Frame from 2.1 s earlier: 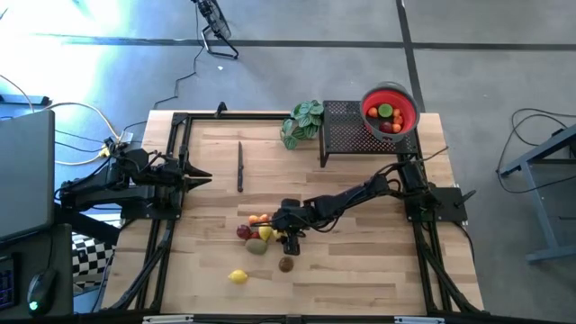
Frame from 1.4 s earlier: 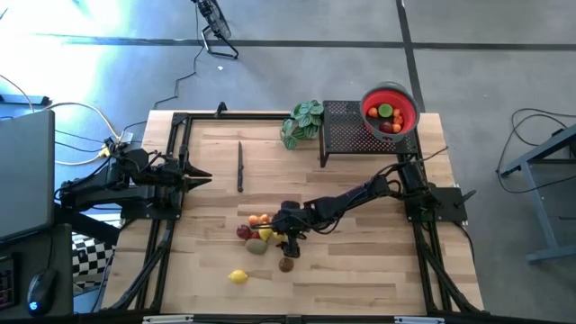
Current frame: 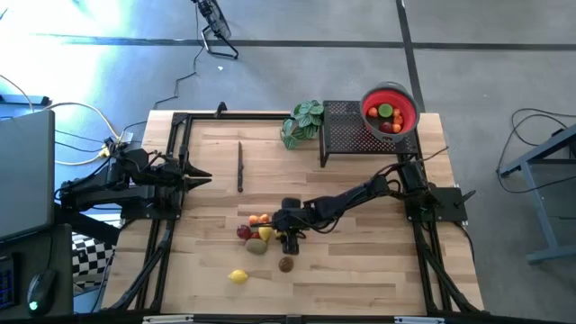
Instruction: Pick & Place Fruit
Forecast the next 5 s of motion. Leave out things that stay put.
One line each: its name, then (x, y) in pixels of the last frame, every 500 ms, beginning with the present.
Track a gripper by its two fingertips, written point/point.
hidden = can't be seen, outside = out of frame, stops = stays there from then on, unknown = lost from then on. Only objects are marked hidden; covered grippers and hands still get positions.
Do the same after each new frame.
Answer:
yellow-orange mango: (282, 234) (282, 233) (282, 233) (282, 232) (282, 232) (282, 232) (280, 232) (281, 230) (282, 228) (285, 220) (299, 189)
robot's right gripper: (276, 237)/(276, 225) (275, 235)/(276, 224) (276, 235)/(276, 224) (276, 235)/(276, 224) (276, 236)/(276, 224) (275, 241)/(276, 221) (275, 237)/(277, 221) (279, 233)/(283, 219) (280, 231)/(283, 221) (281, 228)/(283, 217) (289, 193)/(293, 181)

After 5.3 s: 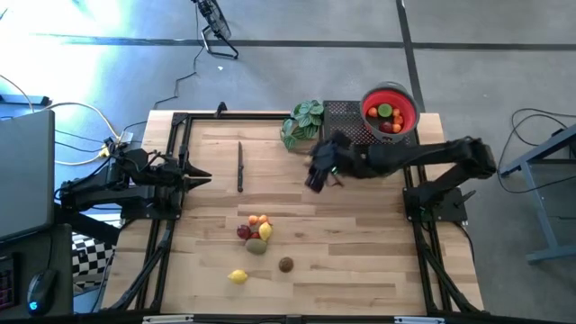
yellow-orange mango: (312, 161) hidden hidden hidden (378, 124) hidden (374, 123) stops
robot's right gripper: (305, 164)/(311, 153) (344, 118)/(354, 111) (367, 106)/(379, 102) (374, 108)/(386, 105) (370, 109)/(386, 103) (345, 107)/(354, 102) (315, 149)/(316, 148) (302, 169)/(303, 168) stops

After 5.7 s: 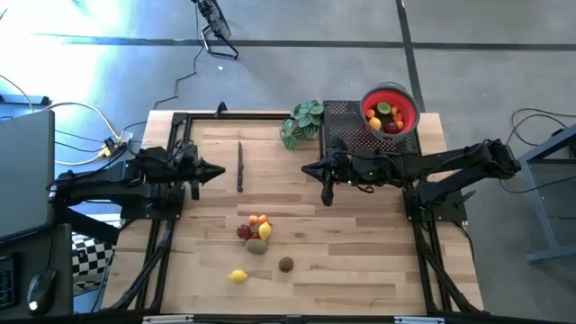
robot's left gripper: (226, 170)/(226, 170) (234, 166)/(234, 166) (246, 167)/(246, 167) (247, 169)/(247, 169) (245, 167)/(245, 167) (237, 169)/(242, 171) (234, 179)/(242, 181) (236, 184)/(244, 185) stops

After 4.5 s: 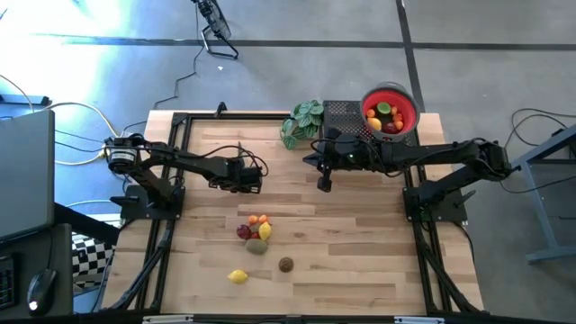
black-handled knife: (240, 167) (243, 167) (243, 167) (247, 161) (256, 140) (264, 123) (268, 111) (272, 111) (277, 119) (275, 124) (275, 124)
robot's left gripper: (235, 184)/(244, 185) (237, 184)/(241, 185) (237, 185)/(241, 186) (239, 181)/(243, 182) (247, 161)/(250, 163) (256, 144)/(259, 147) (260, 132)/(261, 135) (259, 128)/(260, 131) (270, 135)/(270, 138) (270, 138)/(269, 142) (270, 139)/(268, 143)
robot's right gripper: (303, 159)/(303, 159) (303, 159)/(303, 159) (303, 159)/(303, 159) (305, 159)/(305, 158) (304, 158)/(304, 157) (301, 155)/(301, 155) (298, 150)/(298, 149) (300, 133)/(300, 133) (296, 151)/(296, 151) (289, 149)/(289, 148) (275, 145)/(281, 132)

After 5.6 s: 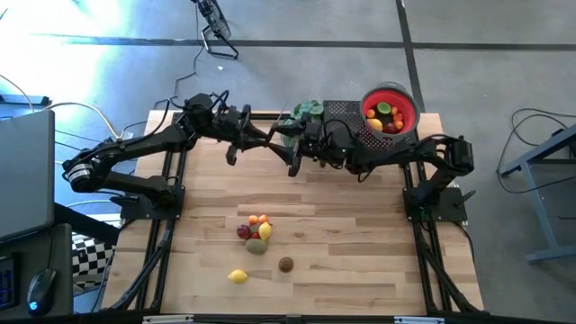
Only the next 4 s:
black-handled knife: (275, 124) (275, 124) (278, 125) (278, 125) (292, 115) (306, 106) (319, 101) (322, 110) (324, 114)
robot's left gripper: (270, 138)/(269, 142) (271, 136)/(270, 140) (273, 138)/(272, 142) (273, 137)/(272, 141) (269, 127)/(267, 141) (258, 123)/(256, 136) stops
robot's right gripper: (268, 142)/(272, 127) (268, 139)/(271, 129) (269, 136)/(271, 132) (269, 136)/(271, 132) (273, 134)/(274, 131) (294, 119)/(297, 116) (324, 119)/(328, 117) (334, 126)/(337, 124) (342, 127)/(345, 125)

